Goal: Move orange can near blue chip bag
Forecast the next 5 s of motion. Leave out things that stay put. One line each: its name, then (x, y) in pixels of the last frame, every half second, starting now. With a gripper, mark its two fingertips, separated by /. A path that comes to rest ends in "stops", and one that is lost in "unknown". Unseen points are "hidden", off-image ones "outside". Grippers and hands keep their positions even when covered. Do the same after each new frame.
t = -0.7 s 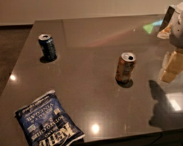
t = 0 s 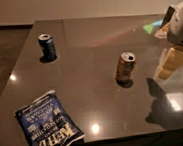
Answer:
orange soda can: (126, 68) (126, 68) (126, 68) (126, 68) (126, 68) (123, 67) (121, 66) (115, 67) (102, 73) (93, 82) (87, 88)
robot gripper: (157, 80)/(155, 35) (147, 76)/(147, 35) (140, 76)/(141, 37) (135, 77)/(136, 41) (130, 78)/(131, 44) (127, 74)/(127, 48) (123, 70)/(122, 52) (117, 69)/(115, 56) (105, 76)/(103, 60) (95, 86)/(92, 67) (89, 93)/(85, 73)

